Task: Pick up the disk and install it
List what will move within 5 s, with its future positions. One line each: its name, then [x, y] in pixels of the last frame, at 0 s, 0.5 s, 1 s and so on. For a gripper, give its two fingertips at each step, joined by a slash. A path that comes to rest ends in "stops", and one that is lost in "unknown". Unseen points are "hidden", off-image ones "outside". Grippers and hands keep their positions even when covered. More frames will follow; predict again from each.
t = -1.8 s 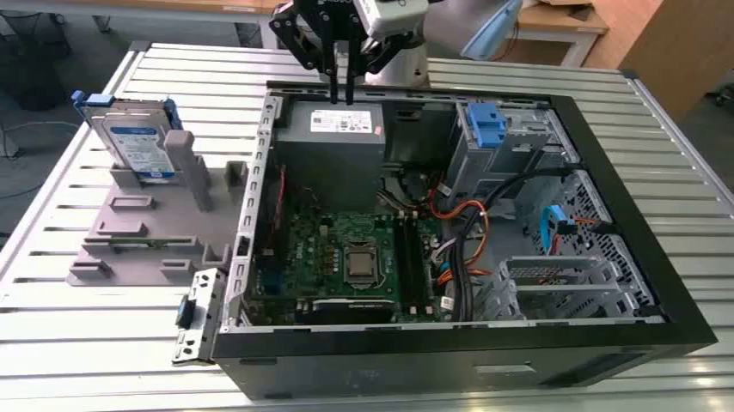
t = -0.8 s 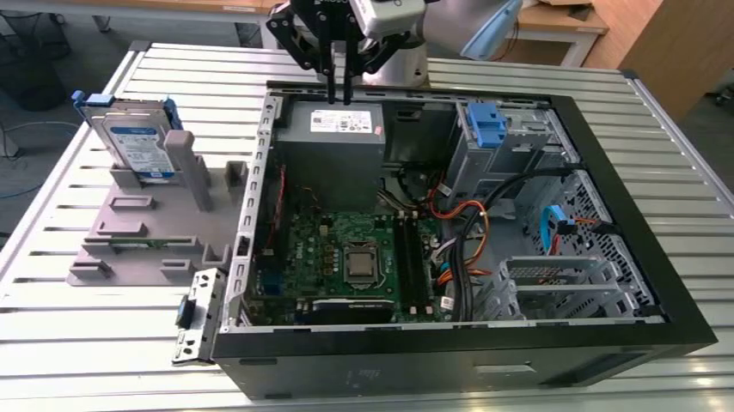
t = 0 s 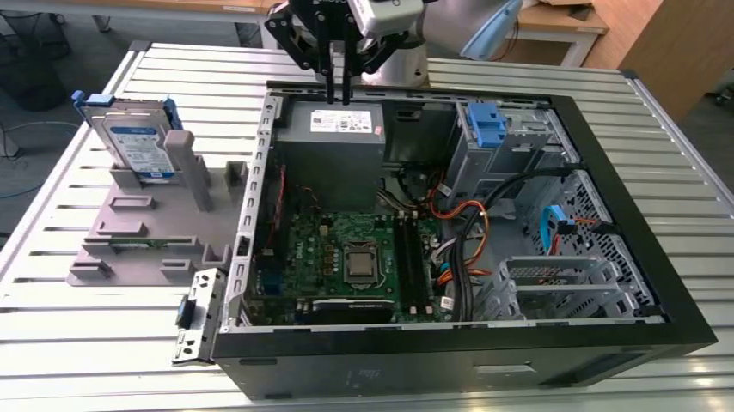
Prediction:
gripper: [339, 101]/[326, 100] [339, 101]/[326, 100] [333, 101]/[332, 101] [333, 101]/[332, 101] [331, 101]/[330, 101] [322, 101]/[321, 101] [312, 101]/[311, 101] [306, 101]/[306, 101] [306, 101]/[305, 101] [301, 101]/[301, 101] [293, 102]/[292, 102]

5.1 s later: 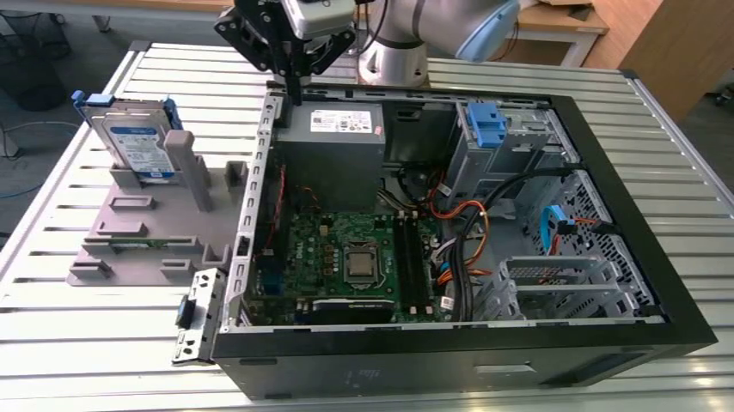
gripper: [291, 102]/[290, 102] [281, 103]/[280, 103] [268, 104]/[268, 104] [257, 104]/[256, 104] [243, 105]/[242, 105] [228, 105]/[228, 105] [214, 105]/[213, 105] [203, 106]/[202, 106] stops

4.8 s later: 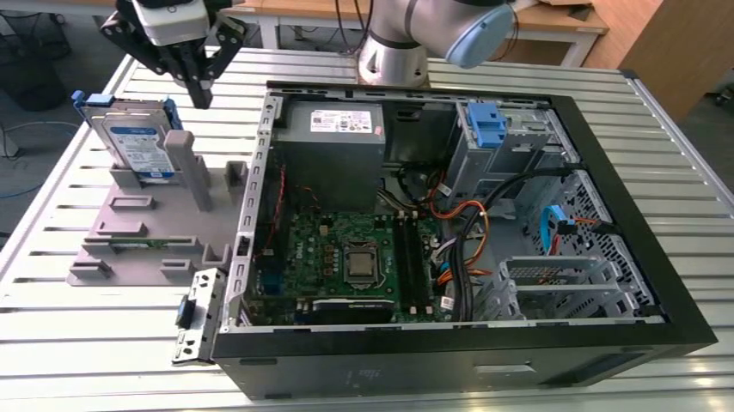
gripper: [199, 106]/[199, 106] [194, 106]/[193, 106] [189, 107]/[188, 107] [186, 107]/[185, 107] [186, 107]/[185, 107] [183, 108]/[183, 108] [177, 109]/[176, 109] [168, 110]/[168, 110] [162, 111]/[162, 110] stops

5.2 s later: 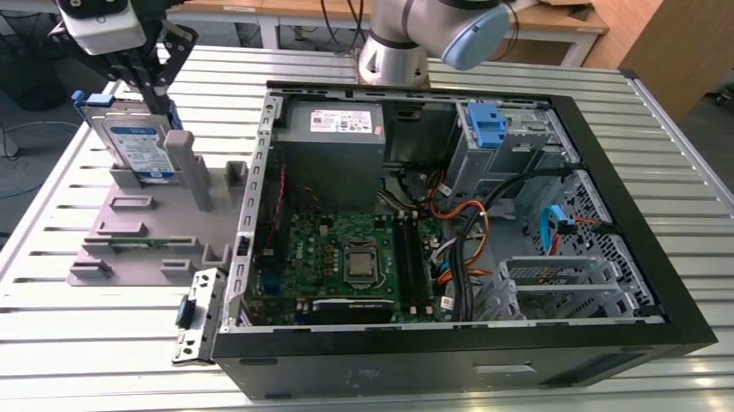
gripper: [157, 112]/[156, 112] [156, 112]/[156, 112] [156, 112]/[155, 112] [154, 115]/[153, 115] [146, 117]/[146, 117] [141, 118]/[141, 118] [138, 120]/[137, 120] [137, 121]/[136, 121] [137, 121]/[136, 121] [133, 122]/[133, 122] [129, 122]/[129, 122]

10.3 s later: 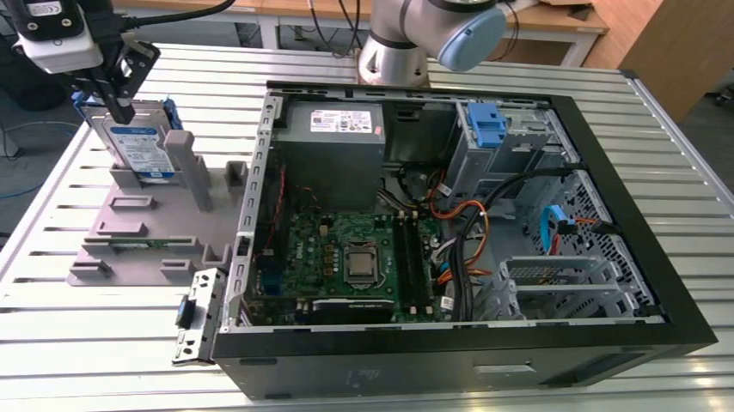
gripper: [122, 121]/[121, 121] [121, 121]/[121, 121] [121, 118]/[121, 118] [121, 113]/[121, 113] [117, 110]/[117, 110] [117, 108]/[116, 108] [118, 106]/[118, 106] stops

